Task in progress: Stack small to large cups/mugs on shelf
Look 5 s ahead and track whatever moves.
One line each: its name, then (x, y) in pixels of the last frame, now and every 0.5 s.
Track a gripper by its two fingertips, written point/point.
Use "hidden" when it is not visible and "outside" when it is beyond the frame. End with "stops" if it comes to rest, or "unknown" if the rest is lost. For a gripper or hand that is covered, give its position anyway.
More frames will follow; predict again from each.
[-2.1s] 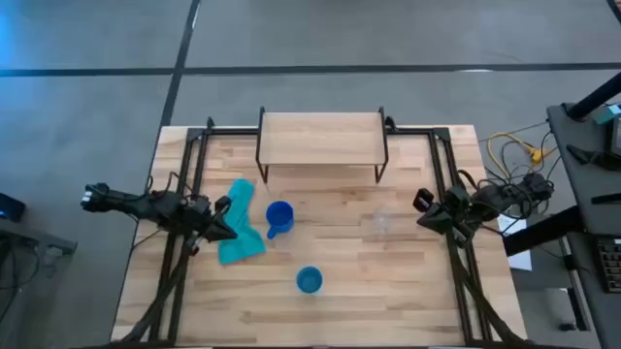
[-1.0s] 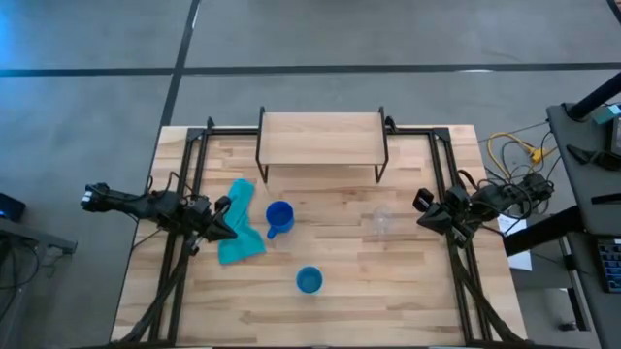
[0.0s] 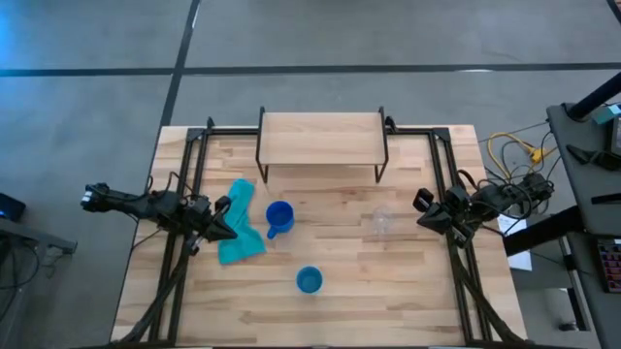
robot's left gripper: (238, 239)/(238, 239) (238, 239)/(238, 239) (238, 239)/(238, 239) (238, 239)/(238, 239) (238, 239)/(238, 239) (238, 239)/(238, 239) (238, 239)/(238, 239) (238, 239)/(238, 239) (238, 239)/(238, 239) (242, 229)/(242, 229) (242, 224)/(242, 224)
robot's right gripper: (418, 222)/(418, 222) (418, 222)/(418, 222) (418, 222)/(418, 222) (418, 222)/(418, 222) (418, 222)/(418, 222) (418, 222)/(418, 222) (420, 220)/(420, 220) (431, 189)/(431, 189) (437, 182)/(437, 182) (431, 182)/(431, 181) (410, 193)/(410, 193)

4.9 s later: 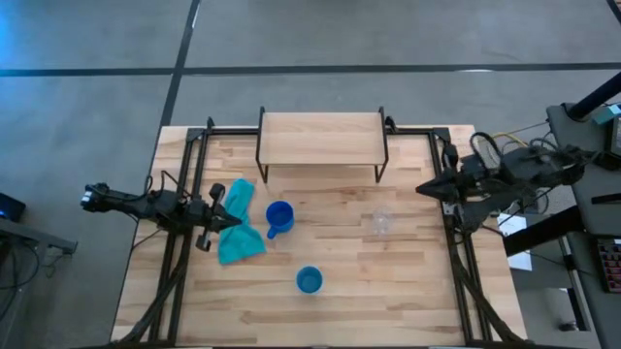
robot's left gripper: (243, 225)/(243, 225) (232, 212)/(232, 212) (251, 194)/(251, 194) (254, 165)/(254, 165) (262, 161)/(263, 163) (272, 160)/(275, 167) (269, 150)/(272, 156) (275, 153)/(279, 159) (284, 164)/(286, 171) (288, 173)/(290, 180) (289, 173)/(290, 181)
robot's right gripper: (413, 191)/(413, 191) (399, 197)/(399, 197) (398, 197)/(398, 197) (397, 200)/(397, 200) (392, 207)/(393, 203) (381, 216)/(383, 210) (375, 220)/(376, 214) (385, 230)/(386, 224) stops

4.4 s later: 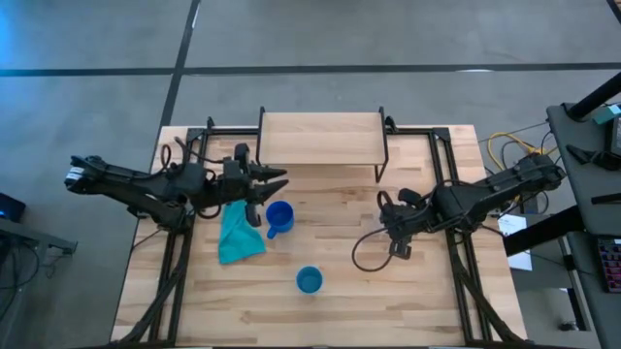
clear plastic cup: (382, 221) (382, 221) (382, 221) (382, 221) (382, 221) (382, 221) (382, 221) (382, 221) (367, 212) (346, 196) (318, 184)
robot's right gripper: (386, 232)/(388, 225) (384, 234)/(384, 226) (387, 234)/(387, 226) (386, 231)/(385, 223) (394, 228)/(392, 220) (393, 227)/(390, 219) (391, 227)/(388, 220) (390, 226)/(389, 224) (380, 224)/(380, 224) (351, 199)/(351, 199) (322, 193)/(322, 193)

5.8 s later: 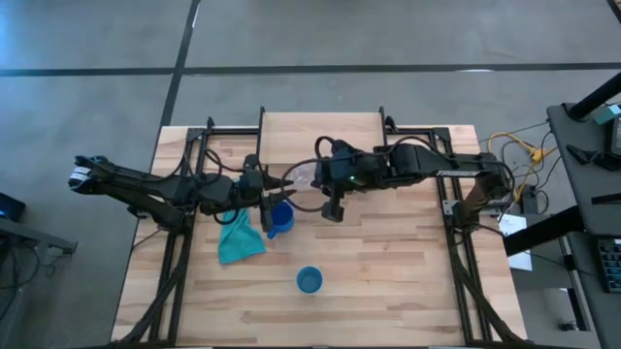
clear plastic cup: (304, 177) (308, 180) (308, 180) (308, 180) (306, 179) (305, 177) (305, 179) (306, 180) (305, 177) (298, 167) (288, 149)
robot's left gripper: (294, 182)/(296, 188) (296, 183)/(298, 189) (296, 179)/(299, 185) (296, 178)/(299, 184) (297, 179)/(299, 186) (297, 179)/(299, 186) (298, 182)/(298, 183) (298, 181)/(298, 181) (297, 177)/(297, 177) (290, 155)/(290, 155) (280, 149)/(280, 149)
robot's right gripper: (312, 185)/(312, 185) (316, 187)/(316, 187) (316, 189)/(316, 189) (315, 189)/(315, 189) (313, 187)/(313, 187) (310, 187)/(310, 187) (310, 188)/(310, 188) (311, 186)/(311, 186) (313, 185)/(313, 181) (316, 180)/(317, 173) (317, 179)/(318, 173)

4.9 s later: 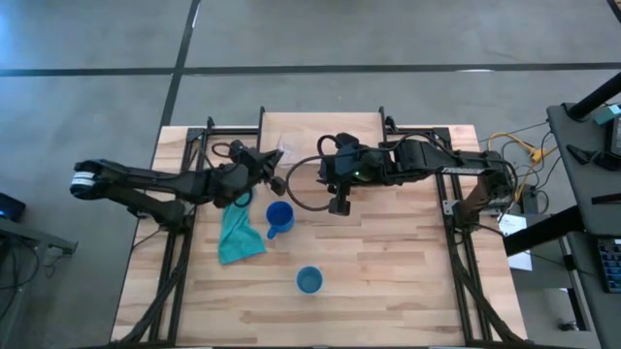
clear plastic cup: (289, 150) (285, 146) (289, 143) (287, 140) stops
robot's left gripper: (282, 151)/(282, 151) (279, 146)/(279, 146) (284, 142)/(284, 142) (281, 140)/(282, 140) (280, 142)/(281, 143) (281, 142)/(281, 143) (280, 142)/(282, 143) (280, 140)/(285, 142) (274, 134)/(279, 137) (264, 169)/(268, 174) (265, 195)/(268, 201)
robot's right gripper: (317, 179)/(318, 173) (317, 179)/(318, 173) (317, 179)/(318, 173) (318, 179)/(318, 173) (317, 179)/(318, 173) (317, 179)/(318, 173) (317, 179)/(318, 173) (319, 180)/(319, 173) (332, 180)/(333, 173) (335, 182)/(336, 176) (334, 184)/(336, 178)

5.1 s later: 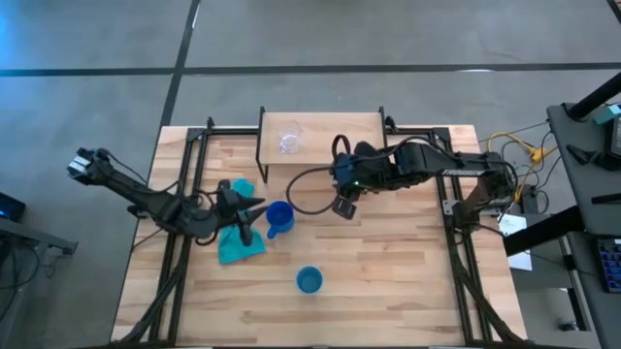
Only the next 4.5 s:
dark blue mug with handle: (279, 218) (279, 218) (279, 218) (280, 218) (282, 214) (284, 208) stops
robot's left gripper: (265, 202)/(268, 207) (261, 217)/(263, 222) (268, 236)/(269, 238) (269, 235)/(270, 237) (274, 233)/(276, 235) (277, 231)/(279, 233) (284, 219)/(285, 222) (279, 215)/(279, 218) (276, 214)/(276, 217) (280, 218)/(280, 221)

